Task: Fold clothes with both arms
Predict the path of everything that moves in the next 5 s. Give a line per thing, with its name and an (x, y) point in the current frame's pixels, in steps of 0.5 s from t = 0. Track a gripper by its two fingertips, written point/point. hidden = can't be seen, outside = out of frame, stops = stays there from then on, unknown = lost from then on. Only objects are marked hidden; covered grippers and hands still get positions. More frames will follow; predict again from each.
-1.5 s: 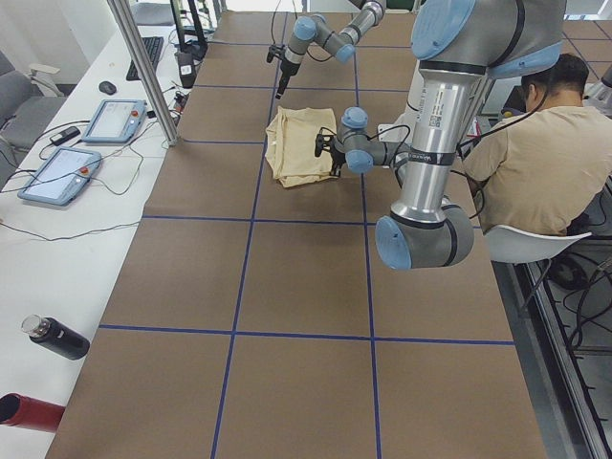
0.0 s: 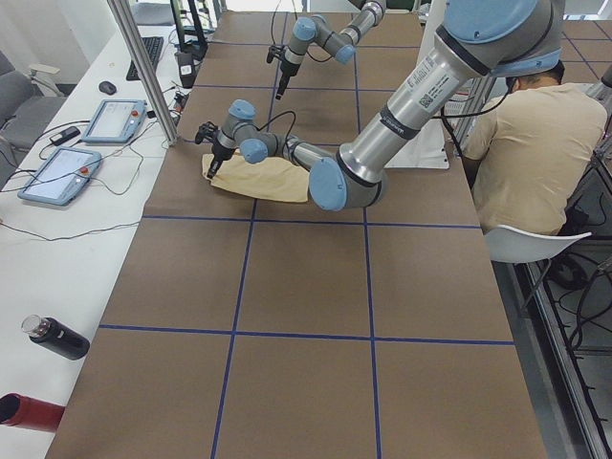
pale yellow garment: (261, 175) (256, 177) (250, 178) (248, 179) (248, 179) (248, 179) (248, 179) (248, 179) (251, 175) (261, 166) (274, 153)
robot's left gripper: (207, 175)/(207, 175) (192, 176)/(196, 172) (195, 184)/(207, 171) (197, 187)/(210, 173) (198, 189)/(211, 175) stops
robot's right gripper: (278, 99)/(281, 88) (278, 101)/(282, 89) (273, 120)/(280, 109) (277, 141)/(285, 133) (282, 144)/(284, 140) (278, 147)/(281, 143) (277, 150)/(280, 146) (277, 150)/(279, 147) (280, 146)/(280, 146) (294, 129)/(294, 128) (301, 128)/(302, 126)

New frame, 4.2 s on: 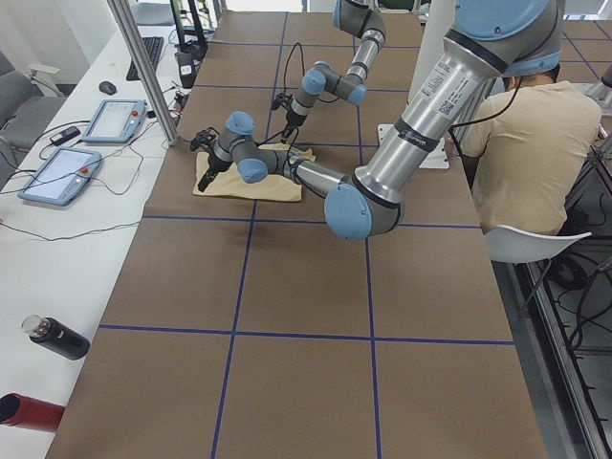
pale yellow garment: (252, 174) (266, 161) (274, 153) stops
robot's left gripper: (201, 190)/(214, 176) (201, 190)/(214, 175) (201, 189)/(214, 175) (202, 190)/(214, 175) (202, 190)/(215, 175) (202, 190)/(215, 175) (202, 190)/(215, 175) (217, 183)/(228, 166) (280, 178)/(286, 158) (314, 181)/(316, 163) (318, 182)/(319, 173)
robot's right gripper: (284, 141)/(284, 141) (298, 126)/(298, 126) (299, 130)/(302, 124) (293, 134)/(298, 121) (295, 138)/(300, 124) (303, 127)/(305, 111) (302, 108)/(303, 93) (293, 107)/(296, 94) (298, 103)/(301, 93) stops

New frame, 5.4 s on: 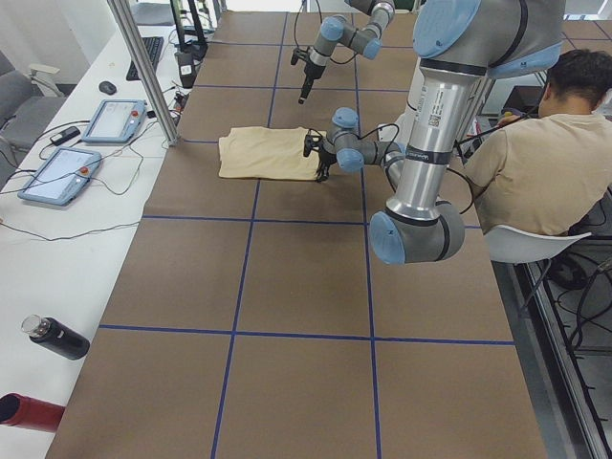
robot's right gripper: (300, 104)/(303, 93) (300, 104)/(303, 94) (302, 114)/(307, 103) (296, 131)/(301, 123) (297, 134)/(301, 127) (299, 133)/(300, 131) stops

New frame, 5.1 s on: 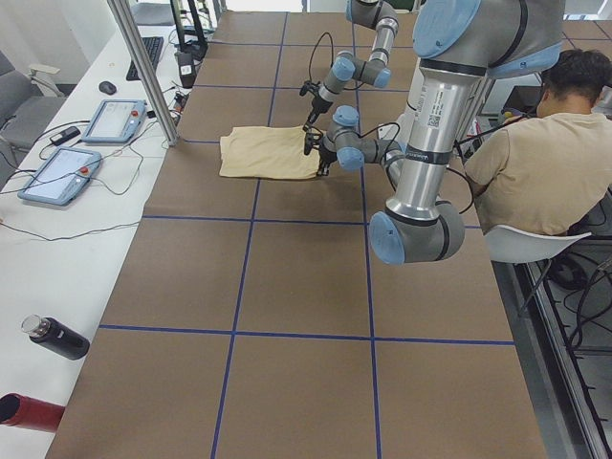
pale yellow garment: (275, 152) (285, 149) (294, 147) (303, 144) (297, 144) (292, 144) (288, 146) stops
robot's left gripper: (318, 175)/(318, 175) (328, 157)/(328, 156) (355, 139)/(355, 138) (346, 143)/(346, 143) (319, 135)/(319, 135) (291, 140)/(291, 139) (278, 154)/(278, 153) (270, 160)/(271, 153) (247, 171)/(258, 157) (243, 175)/(255, 161) (243, 175)/(255, 161)
robot's right gripper: (304, 131)/(305, 130) (320, 121)/(321, 121) (333, 114)/(334, 114) (326, 114)/(326, 114) (309, 112)/(309, 112) (292, 113)/(292, 113) (282, 117)/(282, 117) (278, 118)/(281, 113) (283, 121)/(289, 110) (295, 140)/(302, 127) (296, 149)/(303, 135)

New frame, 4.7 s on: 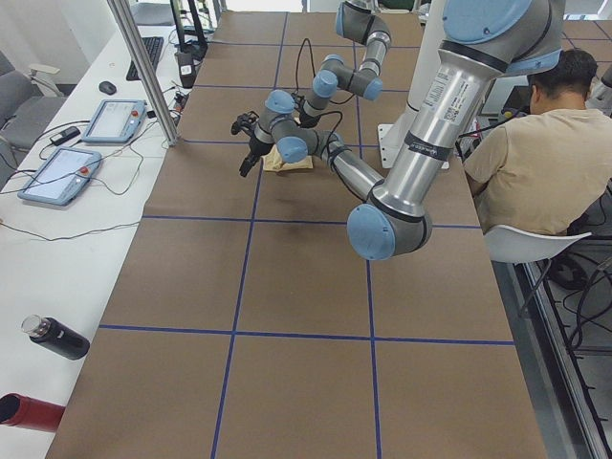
pale yellow garment: (287, 145) (287, 145) (287, 145) (287, 145) (287, 145) (287, 145) (287, 145) (287, 145) (287, 145) (280, 143) (273, 141)
robot's right gripper: (295, 146)/(303, 132) (297, 150)/(304, 136) (297, 147)/(300, 141) (280, 141)/(284, 135) (250, 124)/(253, 119) (250, 126)/(257, 116) (277, 138)/(283, 127) (282, 140)/(287, 130) (278, 135)/(281, 128) (255, 123)/(255, 123) (240, 120)/(243, 114)

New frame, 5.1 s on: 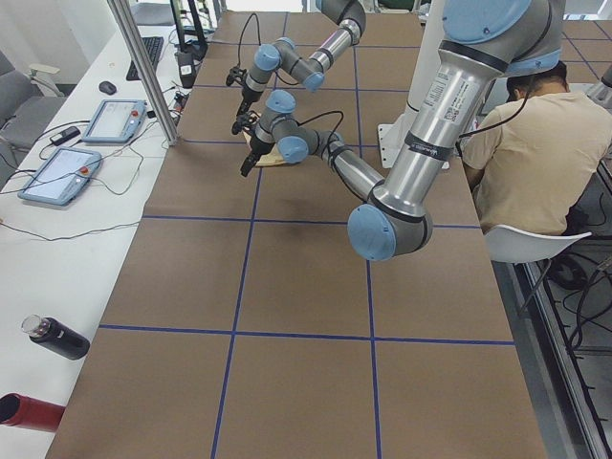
robot's left gripper: (244, 175)/(256, 161) (250, 173)/(262, 158) (256, 179)/(270, 165) (240, 214)/(260, 199) (242, 283)/(257, 259) (266, 315)/(278, 283) (287, 327)/(295, 293) (296, 340)/(302, 305) (294, 339)/(301, 305) stops
robot's right gripper: (239, 120)/(244, 113) (246, 103)/(252, 91) (274, 56)/(275, 45) (295, 14)/(292, 4) (317, 1)/outside (322, 3)/outside (319, 9)/(319, 1) stops

